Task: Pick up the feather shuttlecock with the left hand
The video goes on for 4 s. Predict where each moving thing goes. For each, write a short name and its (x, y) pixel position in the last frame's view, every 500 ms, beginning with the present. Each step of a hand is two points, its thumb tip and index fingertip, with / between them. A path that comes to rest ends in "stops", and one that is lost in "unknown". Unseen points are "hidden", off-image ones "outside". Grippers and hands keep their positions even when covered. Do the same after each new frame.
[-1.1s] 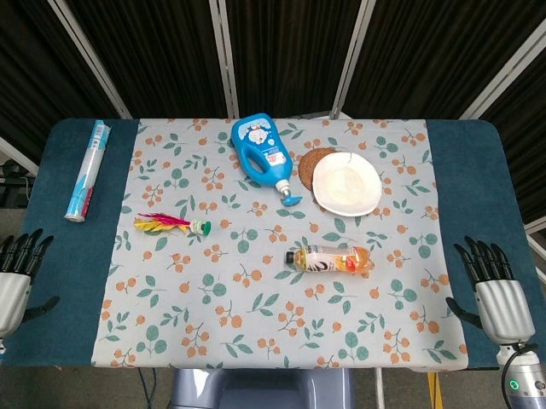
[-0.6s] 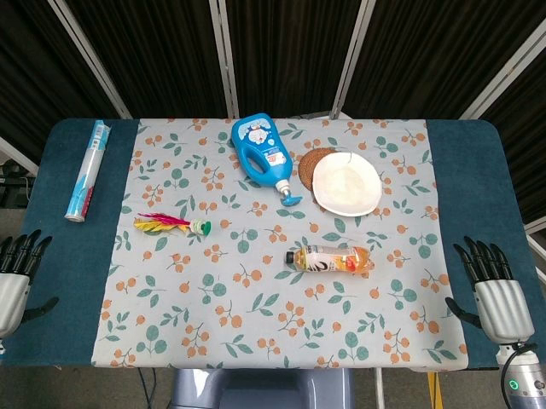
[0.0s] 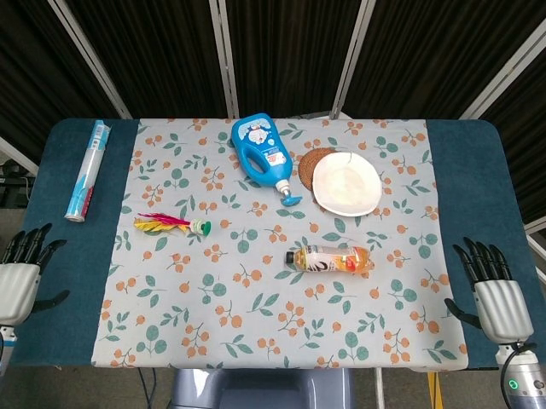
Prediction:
feather shuttlecock: (171, 224) (171, 224) (171, 224) (171, 224) (171, 224) (171, 224) (172, 224) (183, 227) (201, 234)
left robot hand: (68, 292)/(66, 242) (107, 239)/(109, 214) (133, 226)/(136, 209) (145, 224)/(147, 209) (147, 222)/(149, 211) (146, 219)/(147, 213) (146, 218)/(147, 213) (164, 216)/(165, 210) (195, 213)/(197, 208)

